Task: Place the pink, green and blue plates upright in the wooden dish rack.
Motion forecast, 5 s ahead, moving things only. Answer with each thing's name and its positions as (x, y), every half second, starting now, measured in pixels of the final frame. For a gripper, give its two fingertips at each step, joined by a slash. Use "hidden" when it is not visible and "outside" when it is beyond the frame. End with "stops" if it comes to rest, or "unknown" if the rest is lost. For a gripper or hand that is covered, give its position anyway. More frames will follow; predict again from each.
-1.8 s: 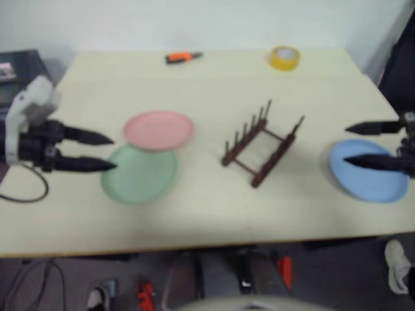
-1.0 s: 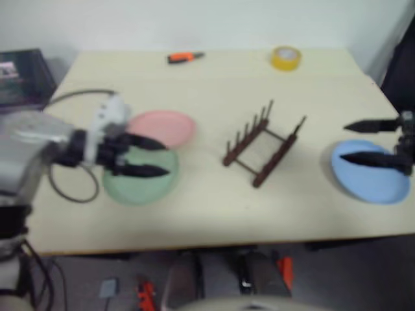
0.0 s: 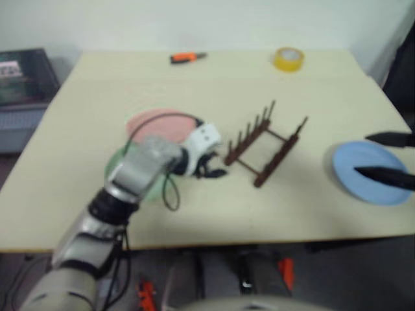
dark wooden dish rack: (263, 147) (264, 147) (265, 147) (265, 147) (266, 147) (274, 142) (287, 142) (289, 142) (285, 141) stops
left gripper: (220, 154)/(228, 172) (231, 166)/(239, 186) (243, 178)/(250, 199) (254, 175)/(262, 194) (260, 173)/(266, 185) (255, 162)/(260, 171) (256, 153)/(259, 160) (256, 150)/(259, 157) (251, 148)/(254, 166) (240, 142)/(242, 162) (254, 160)/(256, 182)
right gripper: (364, 137)/(353, 168) (365, 140)/(352, 171) (366, 143)/(352, 174) (371, 143)/(357, 174) (371, 142)/(356, 173) (368, 141)/(353, 171) (364, 140)/(348, 170) (363, 140)/(346, 169) (360, 142)/(344, 171) (355, 166)/(345, 186) (330, 176)/(325, 184)

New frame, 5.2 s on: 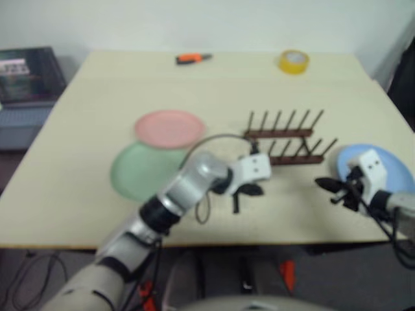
dark wooden dish rack: (285, 141) (284, 141) (281, 137) (277, 131) (275, 124) (273, 117) stops
left gripper: (263, 170)/(265, 192) (260, 170)/(262, 185) (265, 157)/(268, 164) (264, 147)/(267, 152) (262, 140)/(265, 145) (257, 132)/(259, 138) (192, 57)/(209, 81) (151, 49)/(174, 71) (134, 66)/(155, 86) (126, 98)/(144, 115) (134, 112)/(150, 125)
right gripper: (318, 179)/(314, 181) (307, 172)/(304, 174) (305, 158)/(302, 161) (298, 149)/(295, 152) (291, 143)/(288, 146) (279, 145)/(276, 147) (272, 137)/(258, 155) (266, 135)/(249, 159) (266, 139)/(249, 162) (268, 138)/(250, 162) (270, 137)/(251, 161)

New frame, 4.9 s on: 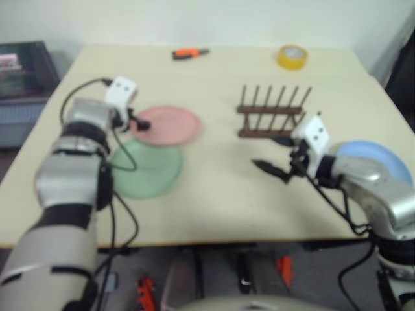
pink plate: (165, 126) (169, 129) (169, 125) (167, 116) (189, 94) (205, 88) (208, 93) (208, 91) (205, 59) (302, 13) (335, 21)
green plate: (145, 168) (143, 158) (144, 163) (144, 171) (144, 174) (142, 175) (141, 175) (141, 175) (138, 175) (145, 171) (141, 173)
left gripper: (133, 111)/(151, 125) (139, 116)/(147, 122) (139, 106)/(145, 111) (137, 91)/(143, 95) (159, 60)/(165, 64) (177, 52)/(183, 56) (182, 56)/(189, 60) (176, 47)/(193, 63) (146, 8)/(159, 10) (170, 66)/(182, 87) (202, 96)/(211, 123)
right gripper: (269, 137)/(251, 161) (272, 138)/(253, 160) (268, 135)/(249, 158) (260, 130)/(243, 155) (231, 121)/(220, 153) (212, 120)/(208, 146) (209, 126)/(206, 137) (211, 124)/(207, 129) (204, 98)/(199, 102) (309, 19)/(306, 19) (356, 0)/(353, 0)

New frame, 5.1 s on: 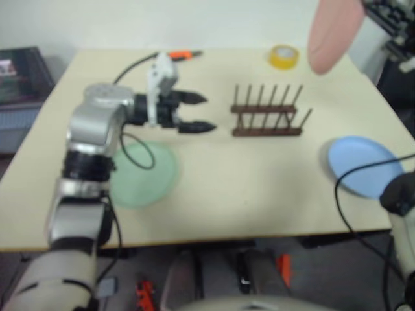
pink plate: (337, 26) (329, 42) (325, 53) (322, 64) (320, 66) (318, 67) (313, 61) (316, 61) (320, 57) (318, 59) (324, 44)
left gripper: (208, 100)/(217, 127) (208, 104)/(216, 130) (207, 108)/(215, 135) (206, 112)/(214, 139) stops
right gripper: (361, 0)/(358, 0) (349, 17)/(346, 19) (343, 33)/(340, 35) (337, 50)/(334, 52) (330, 57)/(328, 59) (326, 60)/(323, 62) (323, 54)/(320, 56) (325, 51)/(323, 53) (329, 47)/(327, 49) (327, 47)/(325, 49) (337, 32)/(335, 34)

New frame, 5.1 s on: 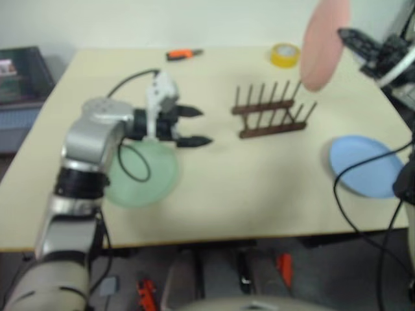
pink plate: (325, 41) (317, 54) (313, 62) (320, 49) (317, 61) (320, 62) (315, 70) (314, 75) (314, 79) (313, 81) (312, 82)
right gripper: (339, 29)/(337, 31) (333, 42)/(330, 44) (329, 47)/(326, 49) (336, 37)/(334, 39) (332, 49)/(330, 50) (335, 48)/(332, 50) (331, 55)/(328, 57) (329, 57)/(326, 59) (328, 59)/(325, 61) (326, 63)/(323, 65) (323, 68)/(320, 70)

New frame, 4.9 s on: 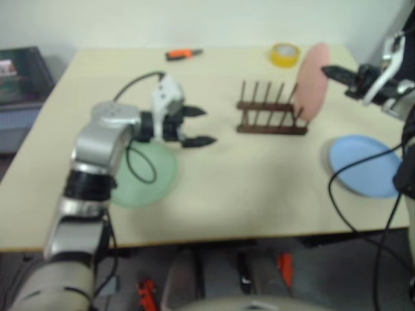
pink plate: (312, 82) (310, 84) (309, 85) (311, 84) (314, 84) (313, 82) (312, 82) (313, 84) (313, 86) (314, 89) (314, 94)
right gripper: (323, 67)/(320, 69) (321, 71)/(318, 73) (320, 73)/(317, 75) (323, 67)/(320, 69) (328, 63)/(325, 65) (321, 68)/(318, 70) (318, 73)/(315, 75) (318, 80)/(315, 82) (314, 92)/(311, 95) (316, 95)/(312, 102) (329, 98)/(324, 103)

